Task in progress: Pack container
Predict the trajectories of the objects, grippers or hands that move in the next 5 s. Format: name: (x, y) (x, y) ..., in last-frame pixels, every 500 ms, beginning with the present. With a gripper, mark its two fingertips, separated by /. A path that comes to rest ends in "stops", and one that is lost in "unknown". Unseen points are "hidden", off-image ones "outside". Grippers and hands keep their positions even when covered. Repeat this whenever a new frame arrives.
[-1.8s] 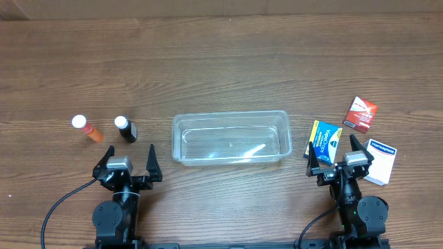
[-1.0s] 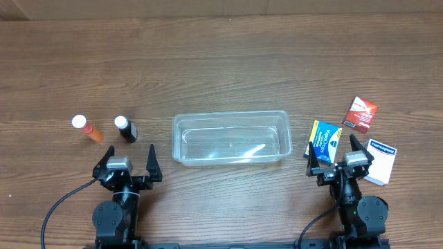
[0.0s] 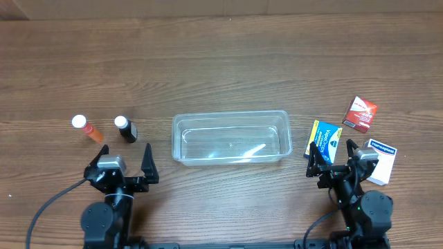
dark bottle with white cap: (126, 129) (126, 129) (126, 129) (126, 129) (137, 120) (171, 119) (188, 133) stops
orange tube with white cap: (88, 129) (88, 129) (88, 129) (88, 129) (88, 129) hidden (88, 129) (88, 129) (88, 129) (88, 129) (106, 128)
robot's left gripper: (109, 149)/(148, 146) (101, 136)/(143, 130) (100, 128)/(136, 118) (116, 129)/(136, 125) (121, 131)/(129, 129) (178, 117)/(188, 117) (182, 129)/(191, 129) (180, 134)/(194, 132) (150, 108)/(189, 101) (49, 133)/(82, 108) (80, 135)/(96, 125)
robot's right gripper: (312, 144)/(347, 142) (312, 131)/(348, 135) stops

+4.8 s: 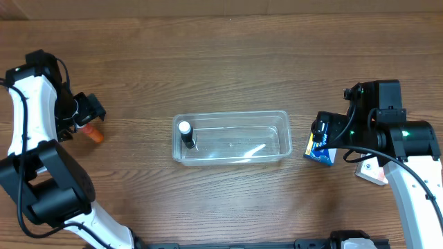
orange tube with white cap: (88, 129) (133, 126) (178, 124) (186, 136) (185, 148) stops
robot's left gripper: (72, 139)/(101, 119) (84, 133)/(92, 129) (159, 125)/(169, 124) (181, 155)/(189, 153) (183, 153)/(191, 152) (174, 154)/(197, 152) (95, 129)/(138, 112) (104, 120)/(143, 107) stops
robot's right gripper: (314, 128)/(349, 134) (314, 128)/(349, 134) (336, 125)/(371, 139) (335, 125)/(370, 139) (335, 125)/(370, 139) (335, 125)/(370, 139) (339, 119)/(374, 134) (315, 132)/(345, 145) (304, 133)/(336, 142) (310, 134)/(341, 142) (309, 139)/(335, 147)

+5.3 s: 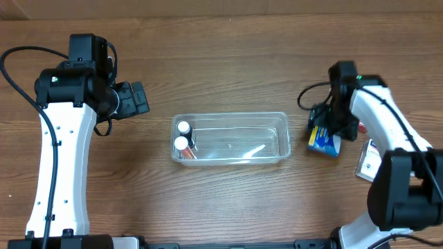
blue and yellow VapoDrops box: (326, 135) (276, 127) (263, 138) stops
white Hansaplast box: (377, 162) (377, 162) (377, 162) (377, 162) (377, 162) (377, 162) (376, 162) (374, 160) (365, 123) (244, 112) (234, 129)
robot's right gripper: (314, 128)/(340, 136) (261, 127)/(291, 125) (258, 132)/(287, 130) (379, 106)/(414, 132) (368, 149)/(398, 170) (363, 153)/(390, 174) (363, 153)/(392, 170) (361, 160)/(383, 171) (355, 124)/(374, 132) (238, 119)/(259, 118) (227, 138)/(248, 138)

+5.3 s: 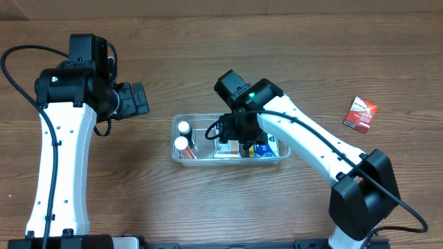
orange tube with white cap: (185, 148) (185, 148) (185, 148) (186, 149) (186, 149) (186, 150) (188, 150) (192, 150) stops
white Hansaplast box: (228, 140) (228, 140) (228, 140) (228, 140) (228, 140) (231, 142) (236, 143) (239, 143) (242, 142) stops
clear plastic container: (230, 139) (230, 139) (230, 138) (231, 138) (231, 138) (232, 140) (234, 141) (237, 140) stops
robot's right gripper: (225, 140)/(251, 140) (251, 150)/(252, 150) (263, 150)/(266, 150) (250, 123)/(254, 123) (224, 148)/(228, 147) (228, 146)/(235, 144) (205, 151)/(211, 148) (216, 152)/(224, 148) (232, 108)/(253, 103) (359, 80)/(392, 98) (350, 111)/(379, 126)

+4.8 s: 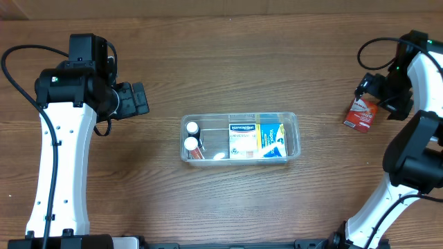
small red box: (360, 115) (361, 116) (344, 103) (247, 101) (214, 140) (214, 142) (216, 145) stops
robot's left gripper: (104, 118)/(143, 106) (104, 117)/(143, 105) (104, 117)/(143, 105) (104, 117)/(143, 105) (104, 118)/(143, 106) (104, 119)/(143, 107) (104, 119)/(143, 108) (109, 114)/(149, 107) (108, 171)/(150, 168) stops
robot's right gripper: (358, 100)/(388, 117) (347, 117)/(372, 130) (347, 118)/(366, 127) (238, 117)/(262, 115) (202, 140)/(225, 139) (204, 143)/(228, 141) (227, 121)/(258, 124) (342, 86)/(381, 99) (345, 147)/(385, 159) (334, 152)/(371, 157) (312, 142)/(349, 138)

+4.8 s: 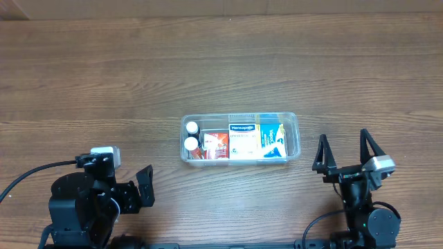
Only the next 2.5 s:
robot's left gripper: (109, 173)/(150, 170) (109, 173)/(150, 170) (107, 177)/(148, 173) (108, 142)/(148, 140) (114, 148)/(152, 147) (114, 148)/(152, 147)
robot's right gripper: (323, 136)/(361, 131) (312, 143)/(349, 138) stops

